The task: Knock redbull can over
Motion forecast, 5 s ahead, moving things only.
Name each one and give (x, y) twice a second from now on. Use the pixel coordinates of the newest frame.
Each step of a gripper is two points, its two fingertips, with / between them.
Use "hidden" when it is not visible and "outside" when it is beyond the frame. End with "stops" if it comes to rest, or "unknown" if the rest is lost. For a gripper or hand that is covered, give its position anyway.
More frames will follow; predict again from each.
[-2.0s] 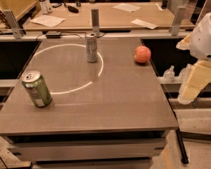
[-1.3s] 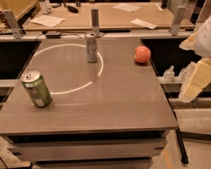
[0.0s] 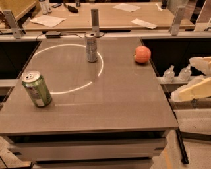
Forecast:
robot gripper with cream fingers: (173, 97)/(191, 61) (163, 98)/(183, 63) (154, 95)/(171, 61) (144, 89)/(157, 56) (131, 83)/(146, 52) (118, 76)/(137, 48) (111, 72)/(133, 46) (107, 68)/(129, 45) (104, 65)/(124, 43) (98, 62)/(118, 41) (92, 60)/(112, 41)

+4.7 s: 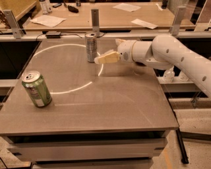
slim silver Red Bull can: (91, 47) (91, 47) (91, 47) (91, 47) (92, 46) (94, 44) (98, 39) (100, 35) (96, 33) (93, 31) (91, 30)
robot gripper with cream fingers: (96, 61)/(116, 41) (90, 60)/(110, 41) (83, 59)/(103, 40) (79, 57)/(97, 40) (81, 53)/(93, 42) (84, 47)/(91, 41) (89, 43)/(94, 35) (91, 40)/(96, 31) (88, 39)/(93, 28) (85, 39)/(89, 25) (83, 38)/(88, 23)

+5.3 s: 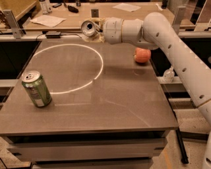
slim silver Red Bull can: (90, 30) (96, 36) (102, 43) (109, 49) (116, 55) (115, 59) (115, 61) (114, 61) (114, 63) stops
robot gripper with cream fingers: (83, 38)/(87, 23) (92, 44)/(91, 31) (101, 51)/(95, 38) (110, 56)/(100, 45) (118, 60)/(106, 50) (118, 64)/(106, 55) (119, 65)/(105, 58) (119, 66)/(104, 59) (119, 67)/(105, 60) stops

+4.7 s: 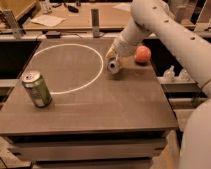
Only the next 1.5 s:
robot gripper with cream fingers: (120, 68)/(106, 61) (120, 68)/(105, 61) (121, 69)/(101, 57) (123, 70)/(97, 54)

